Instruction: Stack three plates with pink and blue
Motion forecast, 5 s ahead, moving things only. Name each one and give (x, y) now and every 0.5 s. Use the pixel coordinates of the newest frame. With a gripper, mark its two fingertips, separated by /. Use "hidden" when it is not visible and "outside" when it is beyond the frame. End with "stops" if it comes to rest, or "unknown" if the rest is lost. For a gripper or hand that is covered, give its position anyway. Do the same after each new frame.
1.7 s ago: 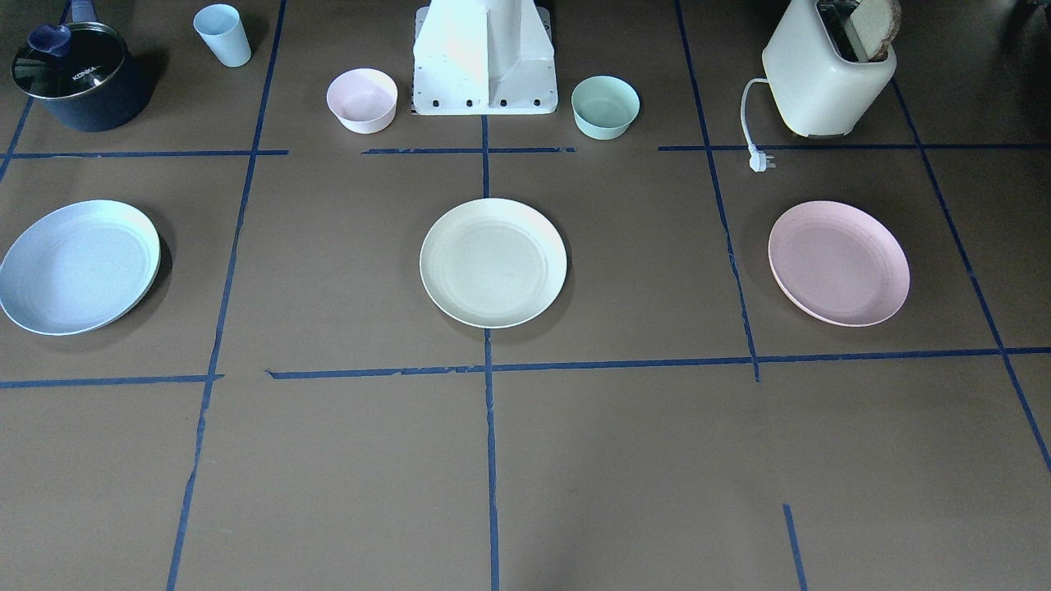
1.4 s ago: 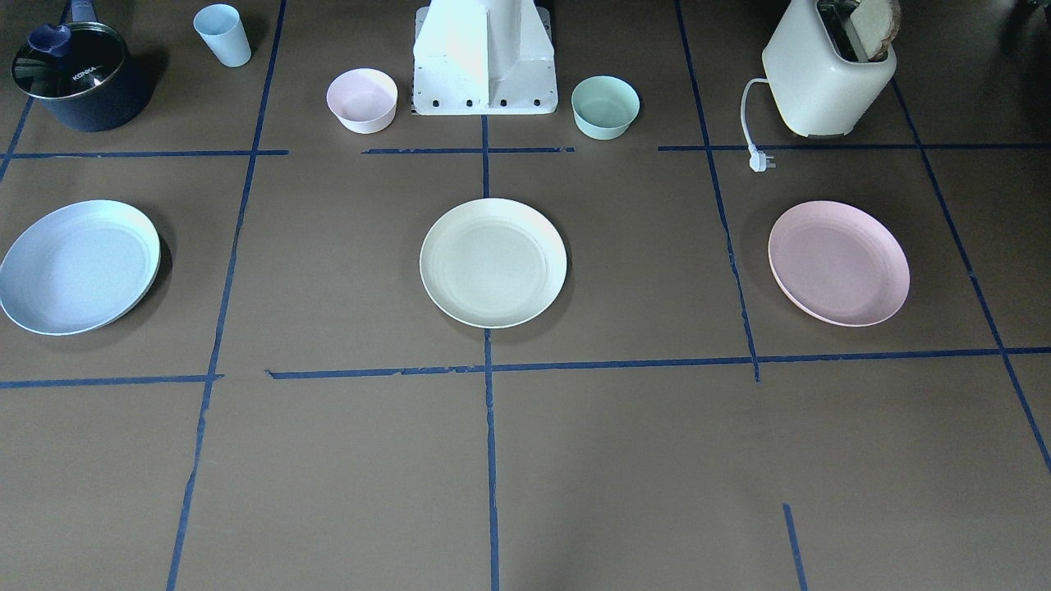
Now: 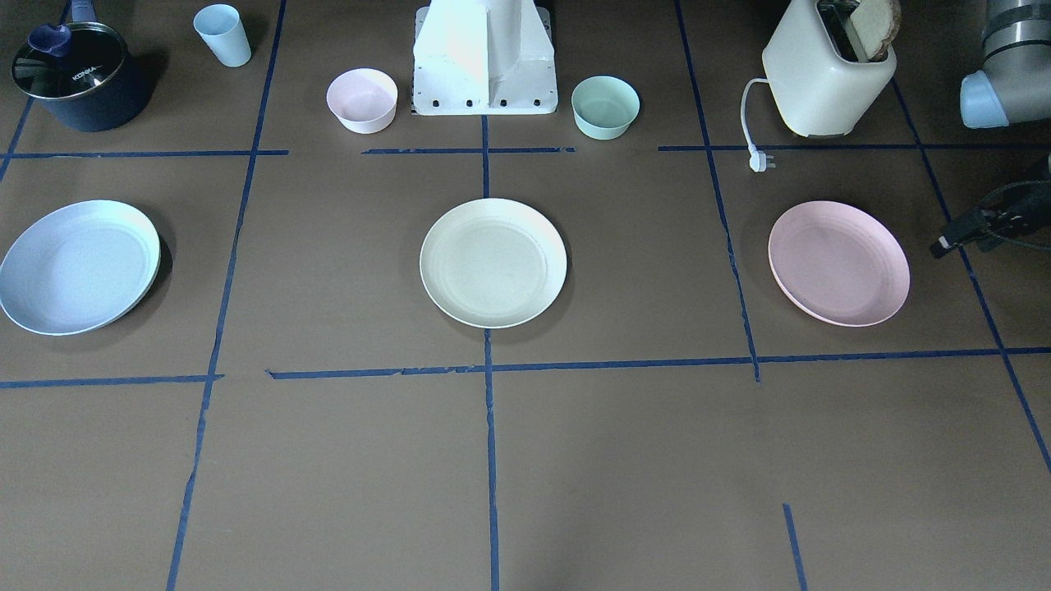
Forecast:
pink plate: (839, 263) (837, 263) (835, 264) (843, 267) (862, 272) (758, 275) (625, 277) (526, 277) (511, 270) (496, 263) (493, 261)
robot's left gripper: (979, 250)/(935, 255) (916, 259)/(873, 267) (908, 261)/(872, 269) (884, 263)/(880, 264) (915, 246)/(913, 247) (857, 284)/(856, 285) (673, 264)/(671, 265) (574, 240)/(572, 241) (552, 222)/(549, 223) (575, 214)/(544, 223) (656, 191)/(602, 199)

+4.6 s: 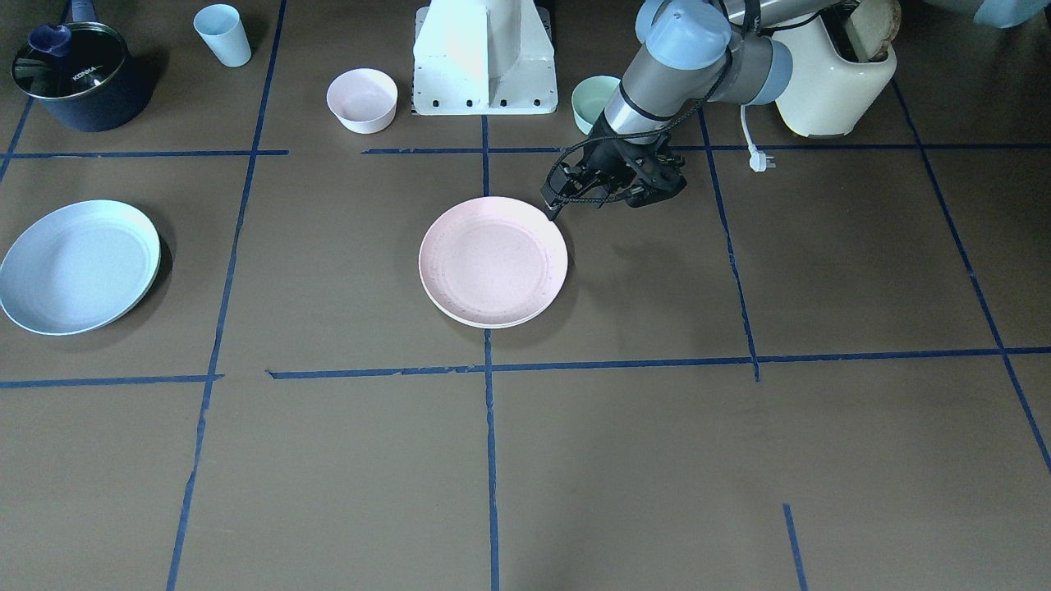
light blue plate: (79, 268) (79, 268) (79, 268) (79, 268) (80, 267) (83, 266) (86, 265) (120, 263) (224, 260) (325, 254) (418, 242)
robot's left gripper: (590, 209)/(549, 219) (679, 195)/(623, 201) (797, 222)/(735, 226) (879, 224)/(816, 228) (897, 222)/(835, 226) (902, 220)/(841, 224) (904, 217)/(844, 221) (911, 218)/(850, 222) (990, 230)/(923, 228) outside/(1016, 241) outside/(1032, 243)
robot's right gripper: outside outside outside outside (26, 258)/outside (28, 261)/outside (22, 264)/outside (25, 264)/(23, 264) (96, 255)/(94, 255) (280, 251)/(278, 251) (415, 234)/(412, 234)

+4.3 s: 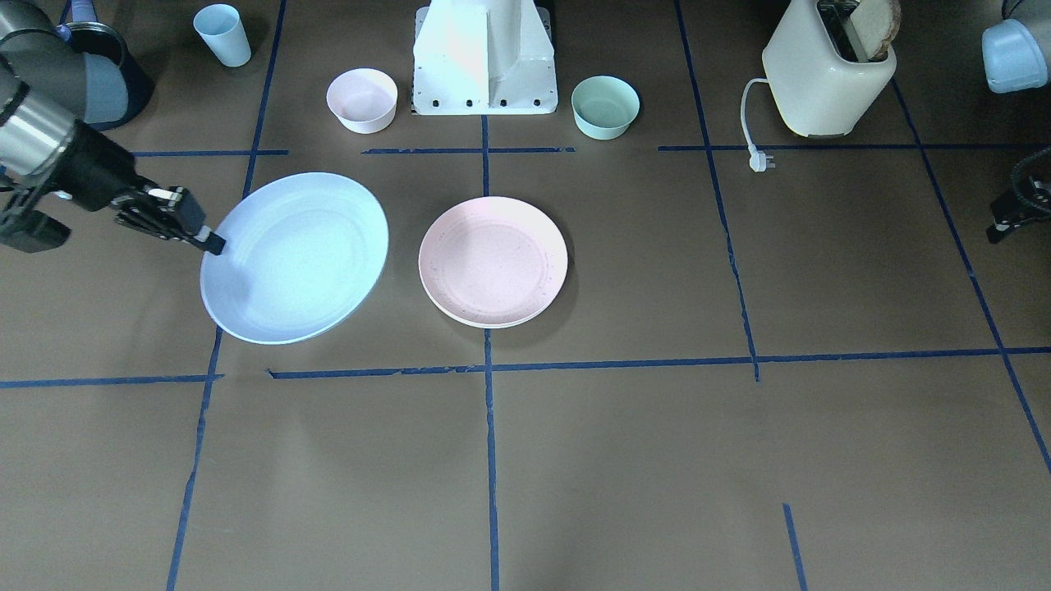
light blue plate: (294, 258) (387, 246) (479, 234) (497, 243) (493, 258) stops
robot's left gripper: outside/(991, 240) outside/(1031, 242) outside/(1033, 245) outside/(1034, 245) outside/(1036, 245) outside outside stops
robot's right gripper: (220, 251)/(218, 251) (382, 243)/(380, 243) (429, 224)/(426, 224) (431, 224)/(417, 225) (410, 229)/(358, 230) (264, 242)/(198, 246) (60, 259)/outside outside outside outside outside

